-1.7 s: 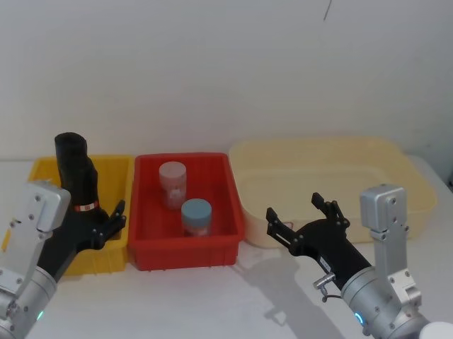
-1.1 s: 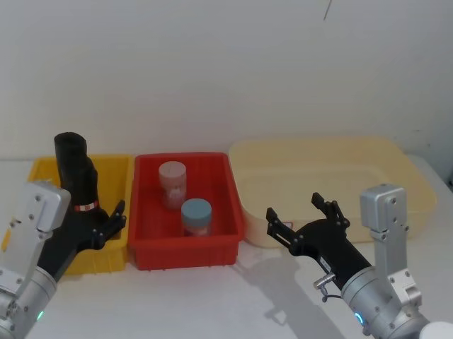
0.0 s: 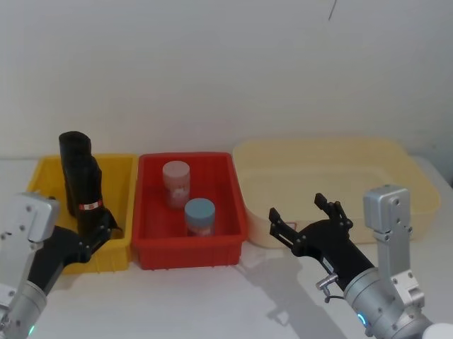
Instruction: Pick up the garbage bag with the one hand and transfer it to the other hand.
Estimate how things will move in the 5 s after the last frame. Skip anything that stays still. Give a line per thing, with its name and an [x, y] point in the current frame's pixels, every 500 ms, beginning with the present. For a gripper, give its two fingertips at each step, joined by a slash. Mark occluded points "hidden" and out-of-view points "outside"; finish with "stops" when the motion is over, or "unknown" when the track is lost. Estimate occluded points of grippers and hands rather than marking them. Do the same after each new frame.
black garbage bag roll: [91, 203] [91, 203] [91, 203] [89, 203] [88, 203] [90, 201] [85, 191] [107, 178] [149, 167] [192, 156] [220, 153]
robot's left gripper: [56, 197]/[107, 215] [48, 201]/[99, 214] [48, 192]/[97, 203] [63, 183]/[110, 195] [75, 173]/[119, 186] [89, 169]/[117, 177] [84, 164]/[105, 170] [92, 132]/[111, 141] [136, 116]/[154, 128] [194, 118]/[210, 131] [248, 122]/[262, 135]

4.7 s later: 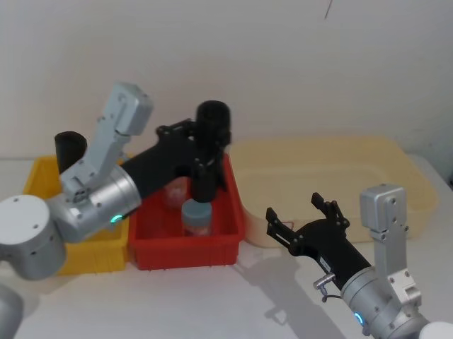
black garbage bag roll: [209, 151] [228, 154] [247, 157] [263, 160] stops
robot's left gripper: [220, 120]/[235, 133] [259, 122]/[273, 135] [266, 125]/[280, 137] [268, 126]/[283, 139] [270, 127]/[284, 139] stops
robot's right gripper: [269, 208]/[313, 193] [269, 208]/[313, 193] [269, 208]/[313, 193] [266, 196]/[311, 179] [251, 189]/[297, 168] [236, 199]/[281, 175] [231, 195]/[276, 171] [228, 191]/[273, 169] [227, 181]/[271, 160] [230, 174]/[259, 159] [232, 173]/[256, 161]

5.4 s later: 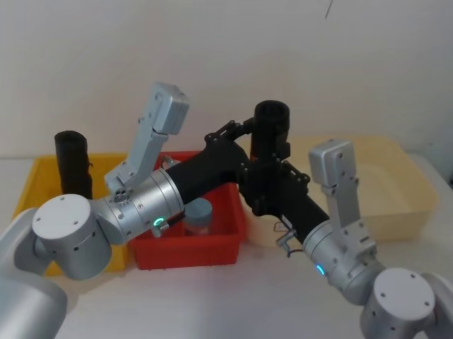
black garbage bag roll: [267, 154] [307, 131] [355, 117] [355, 150] [355, 183] [356, 189] stops
robot's left gripper: [262, 120]/[293, 146] [259, 119]/[295, 148] [259, 119]/[295, 148] [259, 119]/[294, 148] [259, 119]/[294, 148] [229, 113]/[267, 141] [163, 111]/[207, 138] [104, 128]/[153, 151] [83, 136]/[133, 157] [77, 138]/[128, 159] [75, 139]/[126, 160]
robot's right gripper: [240, 166]/[264, 155] [282, 141]/[307, 134] [332, 126]/[357, 122] [337, 131]/[378, 122] [327, 112]/[372, 100] [307, 111]/[352, 97] [279, 129]/[323, 112] [243, 147]/[286, 126] [210, 174]/[250, 148] [193, 199]/[231, 171] [182, 214]/[219, 185]

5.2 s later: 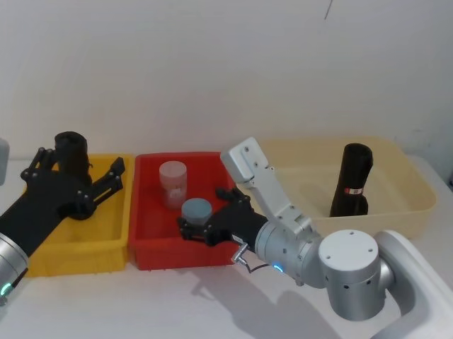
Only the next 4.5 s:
clear jar with blue lid: [197, 220] [197, 220] [197, 220] [197, 220] [197, 220] [197, 220] [197, 200] [224, 151] [251, 161] [277, 187]
robot's right gripper: [179, 218]/[215, 189] [174, 221]/[210, 193] [174, 221]/[209, 194] [174, 217]/[210, 191] [175, 214]/[211, 191] [180, 212]/[204, 195] [180, 192]/[204, 176] [205, 132]/[231, 118] [239, 126]/[266, 113] [254, 148]/[282, 133]

